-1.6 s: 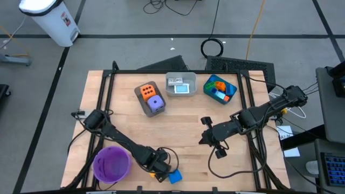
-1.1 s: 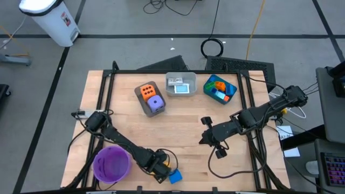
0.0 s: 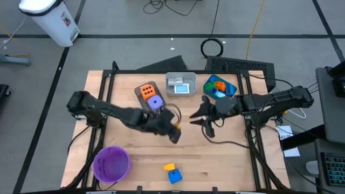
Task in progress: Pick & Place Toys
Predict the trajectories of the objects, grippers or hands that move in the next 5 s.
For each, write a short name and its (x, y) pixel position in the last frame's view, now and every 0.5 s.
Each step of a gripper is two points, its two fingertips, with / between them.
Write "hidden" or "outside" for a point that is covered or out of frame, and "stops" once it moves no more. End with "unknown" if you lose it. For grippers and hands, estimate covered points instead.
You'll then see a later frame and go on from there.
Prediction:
long yellow toy brick: (177, 126) (183, 123) (188, 120) (194, 116) (196, 108) (196, 105) stops
robot's left gripper: (176, 129)/(179, 132) (186, 111)/(189, 115) (192, 107)/(195, 111) (196, 111)/(197, 116) (198, 104)/(199, 108) (199, 96)/(200, 100) (199, 93)/(200, 96) (198, 97)/(200, 100) (198, 99)/(199, 103) (199, 102)/(201, 105) (199, 101)/(202, 107)
robot's right gripper: (191, 123)/(190, 119) (189, 121)/(188, 113) (193, 109)/(192, 101) (193, 100)/(192, 93) (199, 101)/(195, 97) (200, 103)/(195, 98) (201, 102)/(196, 97) (199, 104)/(195, 99) (198, 103)/(194, 99) stops

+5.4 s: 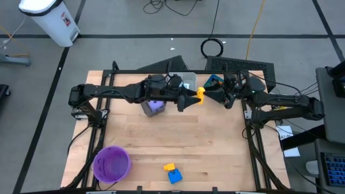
long yellow toy brick: (201, 95) (208, 85) (224, 84) (226, 85) (225, 86) stops
robot's right gripper: (204, 93)/(201, 90) (210, 82)/(209, 79) (223, 82)/(226, 80) (224, 85)/(229, 83) (221, 83)/(226, 80) (211, 79)/(212, 76) (210, 82)/(210, 78) (210, 86)/(209, 83) (209, 96)/(207, 92) (217, 119)/(210, 114) (205, 143)/(202, 136)

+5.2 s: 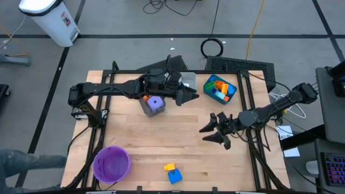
small yellow toy brick: (169, 167) (169, 167) (169, 167) (169, 167) (169, 166) (167, 163) (165, 159) (165, 158) (165, 158) (165, 157) (166, 154)
robot's left gripper: (197, 91)/(199, 96) (191, 107)/(182, 116) (160, 127)/(159, 139) (161, 140)/(162, 152) (163, 138)/(165, 149) (163, 138)/(165, 149) (162, 136)/(165, 147) (166, 129)/(168, 140) stops
robot's right gripper: (203, 139)/(200, 133) (192, 133)/(191, 124) (182, 159)/(179, 150) (172, 175)/(169, 167) (171, 170)/(169, 163) (166, 164)/(165, 158) (164, 154)/(164, 154) (164, 163)/(163, 159) (162, 162)/(160, 152) (165, 162)/(163, 152) (165, 160)/(164, 152)

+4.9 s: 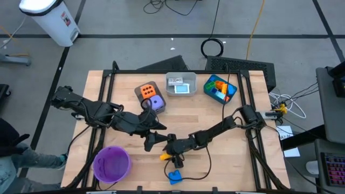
small yellow toy brick: (165, 156) (167, 143) (174, 124) (204, 91) (218, 86) stops
robot's left gripper: (167, 128)/(170, 138) (167, 128)/(170, 138) (168, 125)/(171, 135) (169, 124)/(172, 133) (171, 120)/(174, 128) (172, 119)/(175, 128) (173, 118)/(176, 127) (177, 129)/(178, 139) (182, 133)/(183, 142) (182, 129)/(184, 139) (182, 128)/(184, 137)
robot's right gripper: (165, 160)/(163, 151) (164, 157)/(163, 152) (170, 127)/(170, 122) (206, 94)/(209, 90) (217, 91)/(220, 88) (216, 91)/(221, 88) (209, 89)/(212, 84) (202, 127)/(200, 119) (190, 162)/(187, 150) (177, 176)/(174, 165) (177, 175)/(175, 166)

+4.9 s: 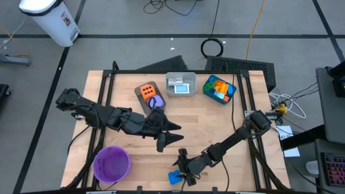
blue toy brick: (175, 177) (178, 170) (190, 144) (191, 143) (191, 143) (193, 141) (203, 115) (214, 89) (214, 87) stops
robot's left gripper: (182, 128)/(184, 137) (182, 128)/(184, 137) (182, 128)/(184, 138) (182, 128)/(184, 138) (182, 128)/(184, 138) (182, 128)/(184, 138) (183, 123)/(186, 132) (184, 120)/(186, 129) (184, 122)/(186, 131) (186, 121)/(187, 131) (167, 96)/(166, 107)
robot's right gripper: (175, 177)/(173, 167) (186, 163)/(184, 153) (188, 144)/(188, 135) (189, 149)/(188, 138) (188, 150)/(188, 138) (190, 147)/(189, 138) (199, 122)/(200, 113) (213, 91)/(219, 85) (212, 87)/(218, 82) (212, 85)/(220, 79) (211, 80)/(215, 75)

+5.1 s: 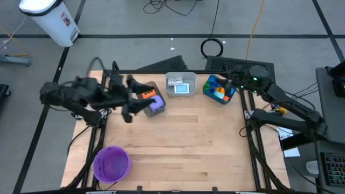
robot's left gripper: (158, 89)/(158, 101) (137, 85)/(136, 96) (122, 86)/(122, 94) (118, 86)/(118, 87) (127, 94)/(127, 94) (133, 101)/(133, 101) (132, 97)/(133, 98) stops
robot's right gripper: (214, 79)/(217, 74) (231, 80)/(231, 78) (237, 84)/(237, 84) (229, 83)/(229, 83) (224, 87)/(224, 87) (220, 92)/(220, 92) stops

